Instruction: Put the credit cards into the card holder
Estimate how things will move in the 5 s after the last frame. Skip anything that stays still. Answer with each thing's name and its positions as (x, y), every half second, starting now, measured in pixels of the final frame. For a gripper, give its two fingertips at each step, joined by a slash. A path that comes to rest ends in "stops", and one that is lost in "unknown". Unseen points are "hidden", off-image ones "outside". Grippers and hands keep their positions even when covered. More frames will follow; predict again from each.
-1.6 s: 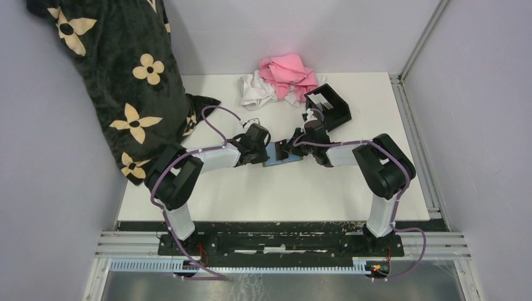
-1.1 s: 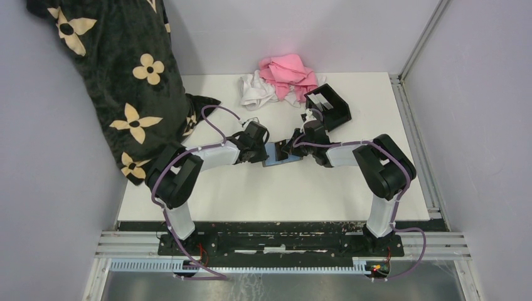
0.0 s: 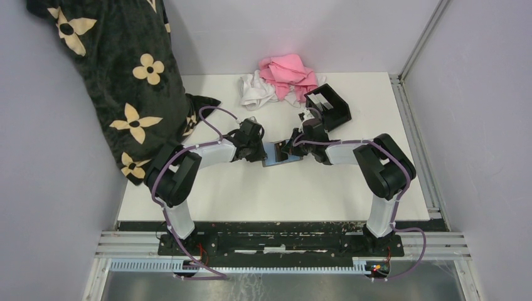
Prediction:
black credit card: (281, 150) (280, 150) (280, 149) (279, 149) (275, 150) (272, 150) (272, 150) (273, 150) (271, 154) stops
robot's left gripper: (262, 157)/(265, 157) (259, 154)/(262, 153) (259, 154)/(262, 153) (258, 154)/(261, 152) (259, 154)/(260, 153) (259, 154)/(260, 154) (260, 150)/(261, 150) (262, 151)/(262, 151) (262, 156)/(262, 156) (257, 167)/(259, 166) (256, 165)/(258, 164)
robot's right gripper: (283, 152)/(283, 152) (280, 149)/(280, 149) (280, 149)/(280, 149) (282, 151)/(282, 151) (279, 151)/(279, 151) (273, 151)/(276, 152) (271, 153)/(279, 154) stops

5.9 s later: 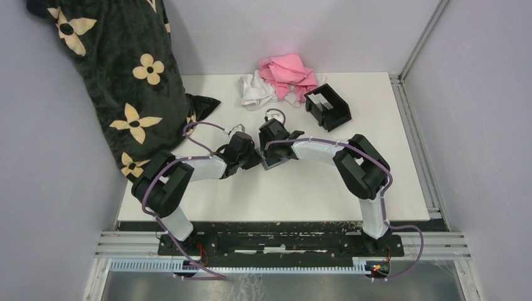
blue-grey card holder: (277, 155) (279, 160) (282, 164) (284, 167) (286, 165) (287, 164) stops
black credit card: (271, 157) (273, 162) (276, 167) (278, 170) (278, 169) (278, 167) (279, 165) hidden hidden hidden hidden
robot's left gripper: (260, 160)/(261, 160) (258, 161)/(259, 160) (251, 165)/(253, 165) (246, 166)/(248, 165) (241, 163)/(244, 162) (241, 162)/(245, 161) (254, 160)/(257, 158) (263, 154)/(268, 152) (265, 154)/(271, 152) (266, 152)/(272, 150) (267, 150)/(272, 147)
robot's right gripper: (265, 157)/(277, 155) (265, 158)/(277, 156) (267, 164)/(281, 161) (271, 170)/(285, 165) (266, 163)/(280, 158) (273, 157)/(287, 152) (298, 122)/(316, 119) (317, 100)/(335, 100) (316, 93)/(332, 94) (317, 92)/(332, 94) (315, 93)/(327, 96)

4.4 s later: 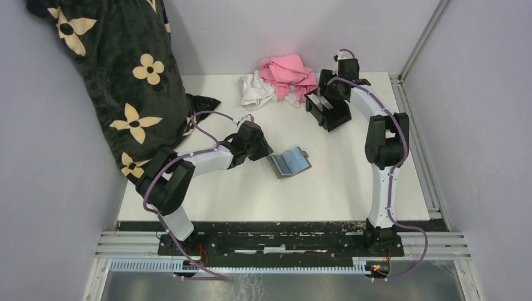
robot's left gripper: (266, 153)/(272, 150) (267, 150)/(272, 148) (265, 149)/(270, 146) (262, 139)/(268, 136) (276, 116)/(282, 114) (290, 118)/(295, 116) (302, 114)/(307, 113) (303, 119)/(308, 117) (306, 114)/(310, 112) stops

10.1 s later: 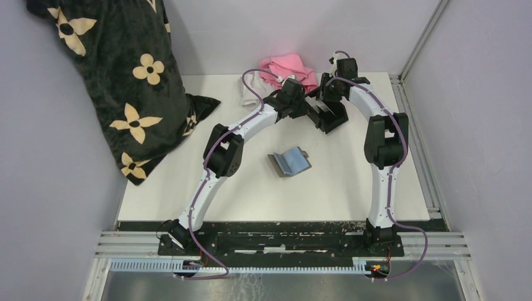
gold credit card with black stripe: hidden hidden hidden (327, 105) (327, 104) (327, 103) (326, 101) (327, 102) (321, 121) (311, 149) (304, 160)
robot's left gripper: (306, 114)/(310, 112) (306, 113)/(311, 112) (306, 113)/(311, 112) (307, 113)/(312, 112) (307, 113)/(312, 112) (303, 122)/(308, 121) (300, 117)/(305, 116) (294, 121)/(300, 119) (292, 122)/(298, 121) (289, 136)/(295, 138) (292, 145)/(296, 148)
robot's right gripper: (318, 98)/(324, 99) (319, 98)/(320, 98) (321, 98)/(321, 98) (322, 98)/(322, 98) (323, 94)/(323, 94) (326, 95)/(326, 95) (327, 91)/(327, 91) (329, 94)/(329, 94) (326, 114)/(326, 114) (318, 141)/(318, 141) (313, 156)/(313, 156)

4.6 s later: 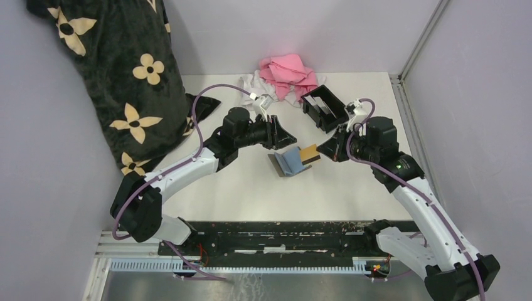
gold credit card with black stripe: (309, 155) (302, 162) (296, 163) (291, 162) (288, 161) (289, 162) (287, 157) (282, 144) (286, 142) (288, 151) (282, 158)
robot's left gripper: (290, 138)/(296, 140) (291, 147)/(296, 150) (291, 151)/(294, 154) (285, 151)/(288, 154) (285, 155)/(287, 158) (285, 158)/(286, 159) (285, 157)/(285, 157) (279, 140)/(279, 140) (286, 139)/(286, 139) (287, 149)/(287, 149) (281, 157)/(281, 157)
robot's right gripper: (317, 148)/(317, 148) (312, 156)/(312, 156) (307, 156)/(307, 156) (302, 153)/(302, 153) (298, 149)/(298, 149) (295, 148)/(295, 148) (294, 145)/(295, 145) (300, 142)/(305, 142) (304, 147)/(304, 147) (306, 155)/(306, 155) (303, 159)/(303, 159)

